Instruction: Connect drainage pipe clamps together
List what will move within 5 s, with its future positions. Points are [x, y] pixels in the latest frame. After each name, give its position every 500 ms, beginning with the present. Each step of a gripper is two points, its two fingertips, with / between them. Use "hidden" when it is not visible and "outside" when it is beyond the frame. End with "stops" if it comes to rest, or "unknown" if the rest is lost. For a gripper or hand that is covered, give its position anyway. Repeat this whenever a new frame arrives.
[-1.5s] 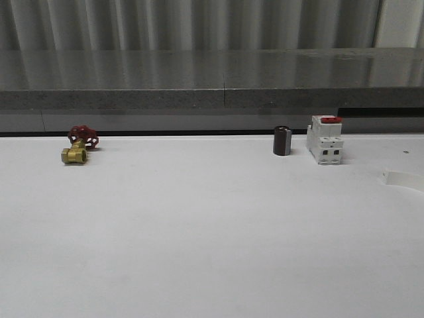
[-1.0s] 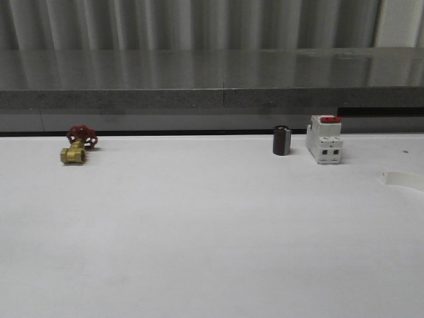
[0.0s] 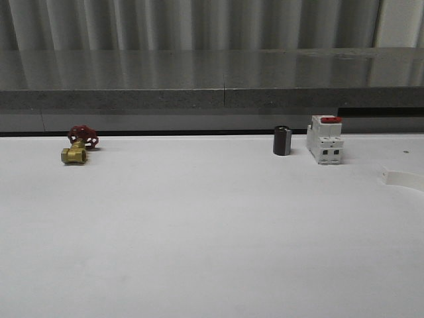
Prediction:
white half-ring pipe clamp: hidden hidden hidden hidden hidden hidden hidden [46, 141] [154, 169] [174, 188] [174, 199]
robot's left gripper: outside outside outside outside outside outside outside [34, 147]/[44, 145] [129, 179]/[140, 178] [149, 195]/[160, 194] [144, 198]/[168, 196]

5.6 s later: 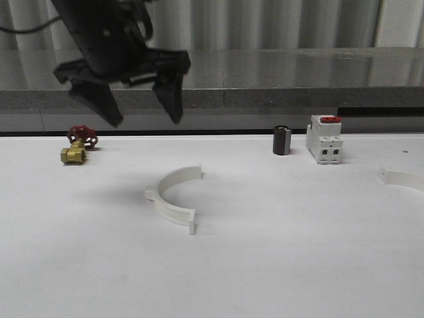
white half-ring pipe clamp: [405, 180] [405, 180] [405, 180] [405, 180] [405, 180] [405, 180] [405, 180] [405, 180] [405, 180] [405, 180] [363, 172]
robot's left gripper: [123, 120]/[168, 117] outside outside stops

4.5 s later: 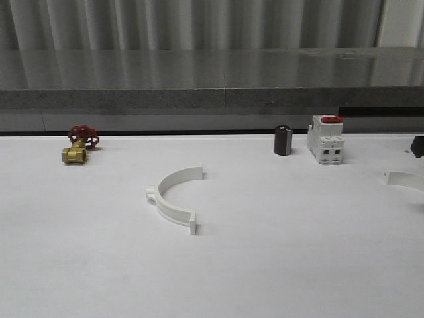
white half-ring pipe clamp: [405, 180] [364, 172] [322, 164] [280, 165] [247, 193] [233, 199] [227, 197] stops
robot's right gripper: outside outside [366, 160]/[382, 163] [295, 165]/[310, 166] [260, 192]/[275, 193] [245, 197]/[260, 198] [237, 199]/[252, 201] [226, 195]/[254, 200] [228, 186]/[262, 190] [248, 49]/[288, 53] outside

